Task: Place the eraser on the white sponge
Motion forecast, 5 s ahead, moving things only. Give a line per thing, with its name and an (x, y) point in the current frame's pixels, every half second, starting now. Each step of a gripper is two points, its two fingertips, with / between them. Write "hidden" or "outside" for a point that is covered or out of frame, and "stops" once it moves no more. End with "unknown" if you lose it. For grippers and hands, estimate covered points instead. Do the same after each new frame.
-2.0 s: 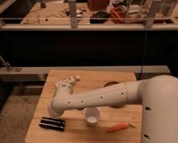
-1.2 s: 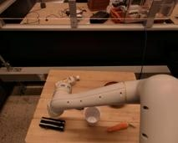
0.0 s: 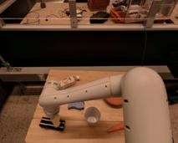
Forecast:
black eraser with white stripes: (52, 124) (52, 124) (52, 124) (52, 124) (51, 124) (51, 125) (50, 122) (51, 119) (54, 114) (57, 110) (58, 108)
robot's right gripper: (56, 126)/(44, 110) (55, 129)/(44, 113) (57, 131)/(46, 114) (57, 129)/(49, 116) (54, 124)/(53, 121) (54, 123)/(53, 122) (53, 120)/(53, 119) (54, 117)/(54, 116) (57, 112)/(56, 111) (59, 108)/(58, 107) (61, 107)/(60, 106)

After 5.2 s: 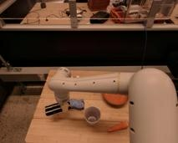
black eraser with white stripes: (58, 108) (59, 108) (60, 107) (61, 106) (62, 106) (64, 105) (65, 104) (66, 103) (67, 103) (68, 102) (68, 102)
robot's right gripper: (61, 107)/(60, 106) (61, 106)/(61, 105) (62, 106)/(62, 105) (64, 105)/(63, 104) (65, 105)/(65, 104) (66, 104)/(66, 103) (68, 104)/(67, 103) (69, 104)/(68, 101) (70, 103)/(69, 101) (72, 104)/(68, 98) (73, 106)/(68, 96)

